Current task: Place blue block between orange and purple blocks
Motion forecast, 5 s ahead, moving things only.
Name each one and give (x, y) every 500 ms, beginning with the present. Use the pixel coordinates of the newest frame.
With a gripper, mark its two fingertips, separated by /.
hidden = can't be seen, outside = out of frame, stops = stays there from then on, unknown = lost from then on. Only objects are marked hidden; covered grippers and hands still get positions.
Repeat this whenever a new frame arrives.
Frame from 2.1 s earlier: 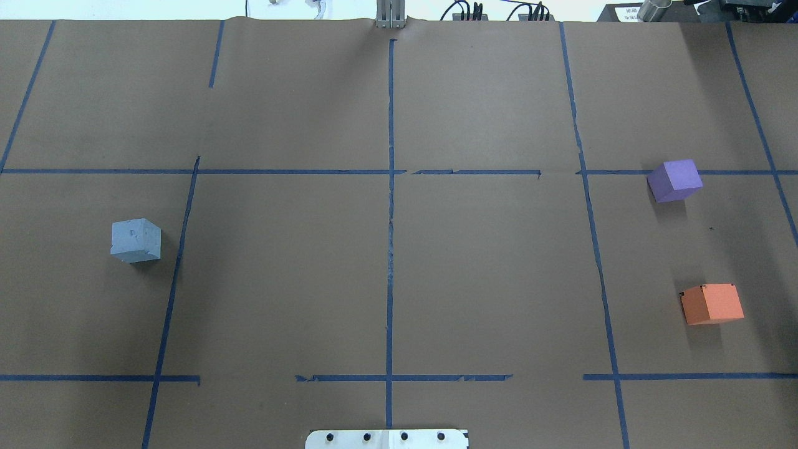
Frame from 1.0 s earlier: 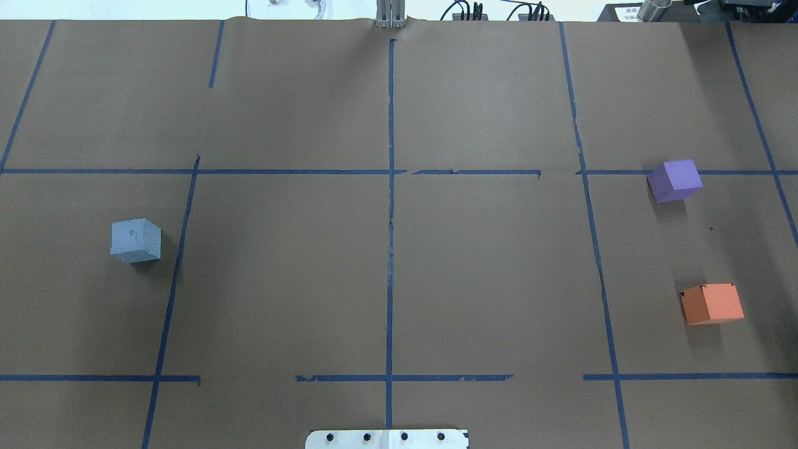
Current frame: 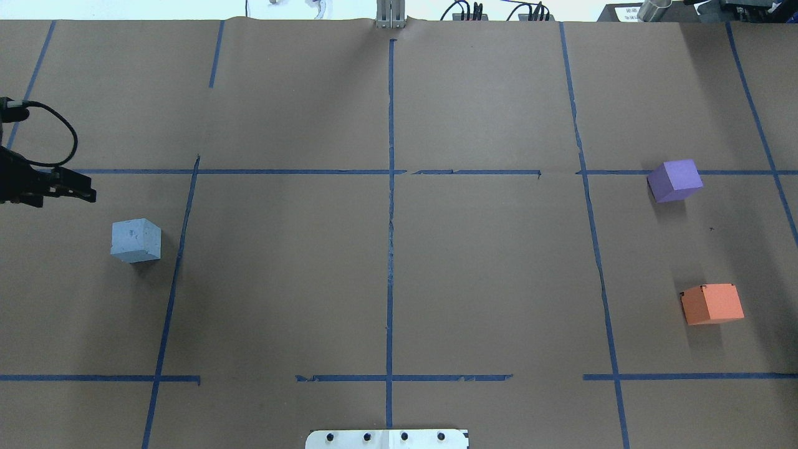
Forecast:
light blue block: (136, 241) (136, 241) (136, 241) (145, 236) (213, 223) (320, 220) (382, 231) (387, 237) stops
robot's left gripper: (43, 201)/(92, 196) (85, 220)/(132, 216) (111, 236)/(158, 233) (127, 237)/(163, 235) (202, 204)/(226, 204) (312, 215)/(337, 214) (372, 230)/(396, 228) (362, 220)/(407, 217) (263, 169)/(314, 170) (59, 139)/(111, 151) outside
robot's right gripper: outside outside outside outside outside outside outside outside outside outside (661, 134)/(703, 128)

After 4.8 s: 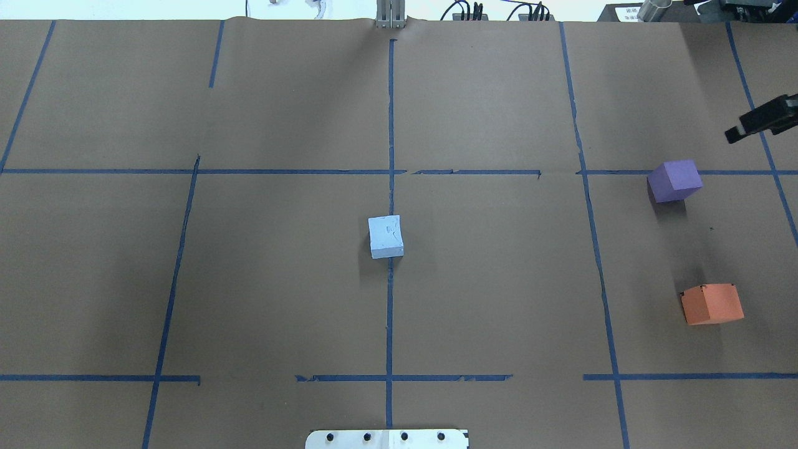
light blue block: (387, 237) (387, 237) (387, 237) (387, 237) (387, 237) (387, 237) (396, 230) (450, 207) (588, 214) (676, 227) (688, 235)
robot's right gripper: (729, 139)/(769, 130) (567, 144)/(612, 142) (433, 176)/(483, 174) (372, 209)/(420, 207) (365, 227)/(412, 223) (360, 233)/(405, 230) (369, 232)/(399, 230) (427, 200)/(454, 200) (574, 200)/(602, 198) (664, 225)/(690, 223) (674, 233)/(700, 231)

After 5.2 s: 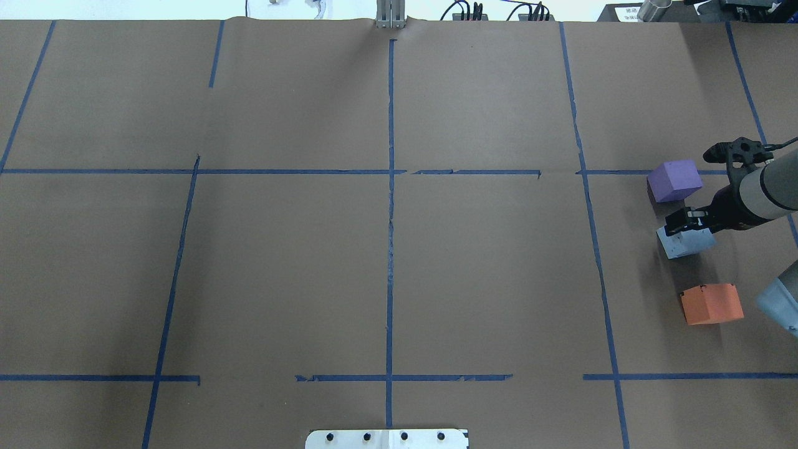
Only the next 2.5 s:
robot's right gripper: (670, 231)/(707, 229) (703, 204)/(748, 202) outside outside stops

